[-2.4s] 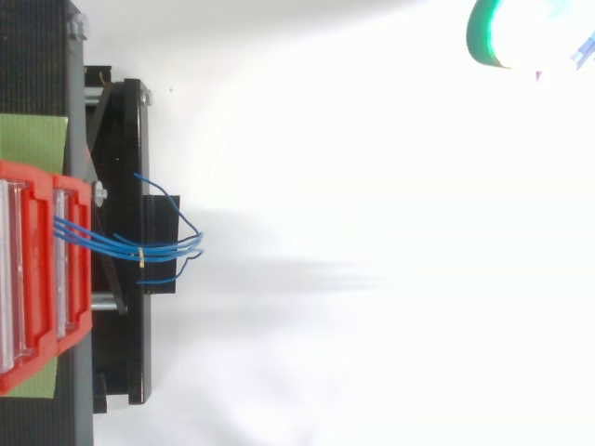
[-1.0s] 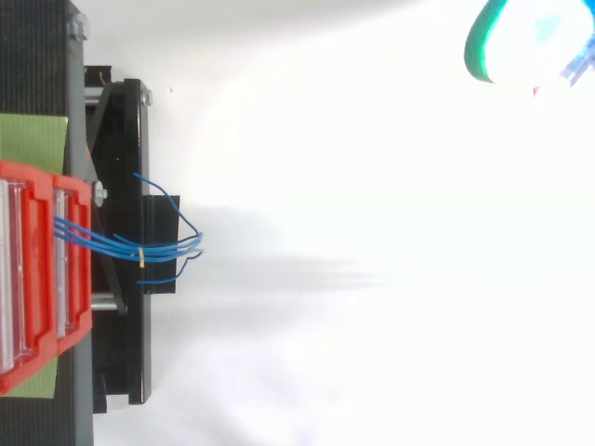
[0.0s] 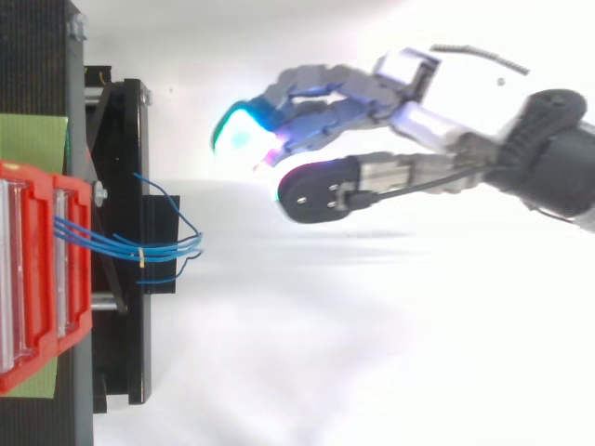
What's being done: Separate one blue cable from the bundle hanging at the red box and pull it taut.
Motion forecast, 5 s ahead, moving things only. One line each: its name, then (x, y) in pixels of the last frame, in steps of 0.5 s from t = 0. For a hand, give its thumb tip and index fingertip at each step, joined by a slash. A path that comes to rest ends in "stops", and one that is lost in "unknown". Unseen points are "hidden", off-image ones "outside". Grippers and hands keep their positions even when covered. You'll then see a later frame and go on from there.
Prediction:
blue cable with yellow marker: (141, 253) (141, 257) (140, 262) (139, 267) (144, 265) (148, 263) (154, 260) (164, 250) (175, 240) (184, 222) (184, 187)
blue cable: (158, 244) (156, 252) (155, 259) (153, 267) (157, 266) (161, 265) (167, 262) (176, 253) (186, 243) (197, 227) (198, 190)
blue cable: (156, 259) (154, 265) (152, 270) (151, 276) (155, 273) (159, 271) (164, 267) (172, 257) (180, 248) (189, 231) (188, 195)
robot hand: (283, 192)/(231, 156) (250, 240)/(195, 204) (217, 288)/(160, 252) (184, 336)/(125, 300) (189, 325)/(131, 294) (194, 314)/(138, 288) (199, 303)/(147, 282) (206, 292)/(164, 276) (213, 281)/(181, 271) (220, 259)/(195, 257) (217, 187)/(192, 184)

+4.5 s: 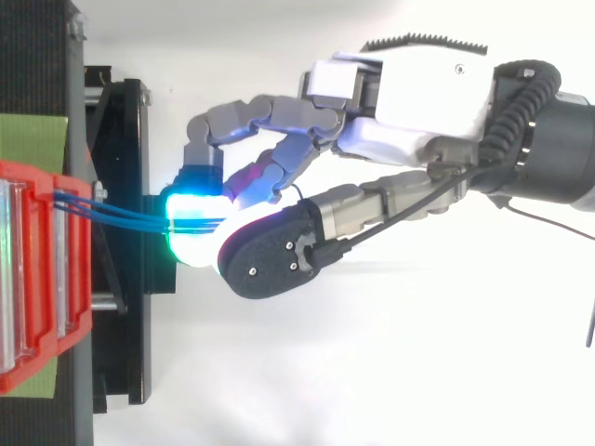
blue cable with yellow marker: (184, 222) (184, 187) (184, 201) (181, 224) (177, 221) (177, 211) (177, 213) (188, 207) (192, 206) (190, 203) (191, 200)
blue cable: (197, 227) (198, 190) (197, 207) (194, 229) (190, 225) (190, 216) (190, 217) (201, 210) (205, 208) stops
blue cable: (189, 231) (188, 195) (188, 211) (186, 234) (182, 230) (181, 220) (181, 222) (191, 220) (193, 220) (192, 217) (187, 232)
robot hand: (220, 259)/(195, 257) (217, 187)/(192, 184) (213, 201)/(192, 206) (210, 240)/(187, 238) (203, 248)/(182, 247) (198, 236)/(181, 240) (200, 245)/(181, 245) (218, 251)/(196, 240) (238, 278)/(197, 240) (219, 242)/(200, 236) (218, 241)/(203, 232)

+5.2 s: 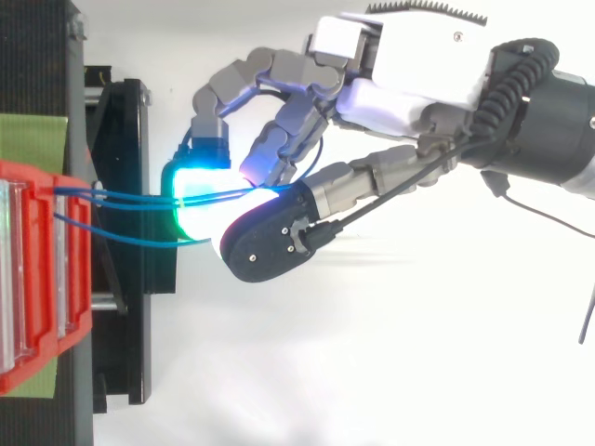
blue cable with yellow marker: (192, 199) (193, 197) (192, 198) (192, 199) (193, 194) (193, 193) (193, 195) (195, 187) (198, 175) (200, 164) (197, 165)
blue cable: (184, 243) (186, 240) (186, 230) (186, 232) (188, 233) (188, 234) (188, 233) (189, 224) (190, 223) (190, 230) (191, 222)
robot hand: (222, 250)/(204, 231) (233, 260)/(203, 229) (215, 209)/(200, 228) (216, 220)/(205, 229) (226, 209)/(208, 224) (220, 206)/(213, 223) (222, 209)/(214, 222) (227, 201)/(216, 209) (239, 211)/(221, 197) (253, 226)/(223, 189) (233, 157)/(218, 188)

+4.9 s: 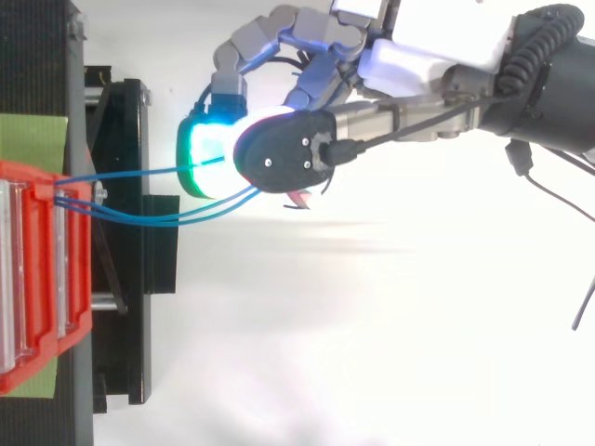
blue cable with yellow marker: (197, 165) (197, 165) (197, 165) (195, 164) (195, 165) (195, 174) (195, 180) (195, 178) (195, 184) (195, 189) (195, 190)
blue cable: (212, 210) (212, 207) (206, 217) (190, 242) (185, 251) (180, 250) stops
blue cable: (191, 222) (191, 223) (185, 230) (170, 248) (161, 255) stops
robot hand: (234, 157)/(217, 189) (228, 155)/(222, 187) (229, 156)/(225, 186) (231, 154)/(226, 183) (236, 155)/(234, 181) (236, 165)/(238, 190) (238, 170)/(239, 195) (235, 166)/(239, 196) (240, 172)/(242, 202) (241, 179)/(244, 206) (240, 180)/(244, 206)

